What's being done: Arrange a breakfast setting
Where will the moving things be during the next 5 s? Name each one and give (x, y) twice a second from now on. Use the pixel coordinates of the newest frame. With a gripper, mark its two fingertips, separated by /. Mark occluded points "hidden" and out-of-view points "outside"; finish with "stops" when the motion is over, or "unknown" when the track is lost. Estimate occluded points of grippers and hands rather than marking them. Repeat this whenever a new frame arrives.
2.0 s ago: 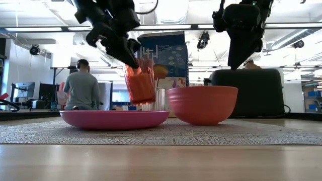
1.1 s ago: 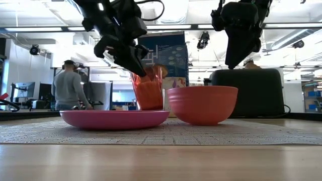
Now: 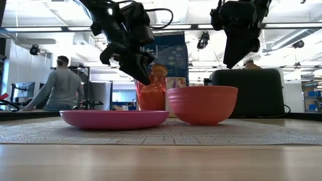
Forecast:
robot's left gripper: (149, 84)/(149, 84) (150, 84)/(148, 83) (154, 65)/(151, 63) (131, 49)/(129, 47) (124, 40)/(124, 40) (125, 50)/(125, 49) (124, 49)/(125, 49) (129, 38)/(130, 38) (129, 48)/(129, 48) (121, 59)/(122, 59) (112, 58)/(113, 58)
robot's right gripper: (224, 62)/(227, 66) (224, 62)/(227, 66) (224, 62)/(227, 66) (223, 62)/(226, 66) (221, 61)/(224, 65) (210, 57)/(213, 62) (188, 52)/(192, 56) (199, 66)/(206, 69) (192, 57)/(197, 57) (192, 65)/(198, 63) (192, 73)/(199, 73)

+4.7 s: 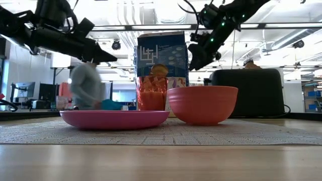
robot's left gripper: (116, 60)/(117, 60) (111, 58)/(112, 58) (110, 59)/(111, 59) (109, 61)/(111, 61) (108, 63)/(110, 63) stops
robot's right gripper: (189, 69)/(195, 69) (195, 75)/(203, 75) (196, 75)/(204, 74) (186, 68)/(192, 72) (186, 68)/(192, 72) (184, 68)/(192, 74) (184, 73)/(192, 78) (188, 70)/(193, 73) (186, 66)/(189, 69) (178, 70)/(180, 74) (177, 70)/(180, 75)

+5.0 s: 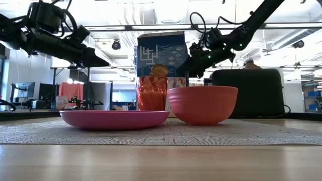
blue cereal bag: (162, 75) (162, 74) (162, 74) (162, 74) (156, 61) (153, 50) (153, 44) (152, 37) (151, 30) (153, 25) (154, 23)
robot's left gripper: (107, 64)/(108, 65) (107, 64)/(108, 65) (100, 63)/(103, 63) (96, 63)/(101, 63) (101, 63)/(105, 62) (111, 60)/(114, 59) (121, 64)/(124, 62) (125, 51)/(128, 47) (126, 48)/(129, 44) (125, 42)/(128, 39) (131, 41)/(134, 37)
robot's right gripper: (177, 70)/(180, 75) (175, 70)/(179, 77) (175, 71)/(179, 76) (177, 72)/(177, 73) (171, 57)/(171, 57) (169, 44)/(169, 44) (172, 37)/(172, 37) (168, 28)/(168, 28) (168, 24)/(168, 24) (172, 19)/(172, 19) (171, 18)/(171, 18)

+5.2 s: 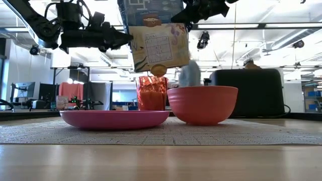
blue cereal bag: (154, 23) (155, 22) (155, 21) (154, 22) (155, 21) (157, 21) (158, 16) (159, 5) (157, 6) (153, 11) (148, 12)
robot's left gripper: (132, 41)/(134, 37) (130, 45)/(134, 41) (133, 37)/(136, 34) (133, 38)/(136, 35) (132, 43)/(137, 40) (134, 46)/(138, 44) (135, 33)/(137, 28) (132, 28)/(131, 23) (133, 20)/(127, 12) (133, 24)/(131, 18) (132, 24)/(133, 19)
robot's right gripper: (171, 17)/(171, 17) (170, 17)/(170, 17) (172, 12)/(172, 12) (172, 13)/(172, 13) (173, 14)/(173, 14) (174, 14)/(174, 14) (177, 6)/(177, 6) outside (179, 2)/(179, 2) (174, 5)/(174, 5) (169, 4)/(169, 4)

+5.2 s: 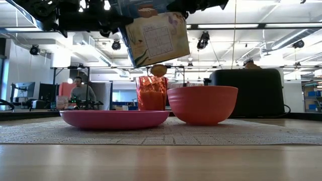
blue cereal bag: (147, 13) (151, 10) (148, 11) (142, 11) (126, 4) (118, 0) (119, 0) (111, 1) (110, 2) (139, 0) (155, 0)
robot's left gripper: (132, 25)/(133, 22) (134, 21)/(134, 20) (138, 22)/(138, 21) (123, 12)/(122, 10) outside outside outside outside outside outside outside
robot's right gripper: (169, 4)/(169, 4) (172, 3)/(172, 4) (186, 8)/(185, 14) (193, 16)/(194, 21) (197, 21)/(198, 25) stops

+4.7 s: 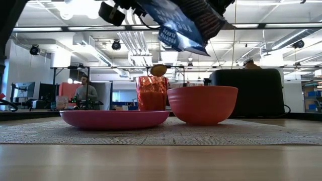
blue cereal bag: (150, 0) (157, 0) (160, 0) (154, 0) (153, 0) (158, 1) (155, 6) (153, 10) stops

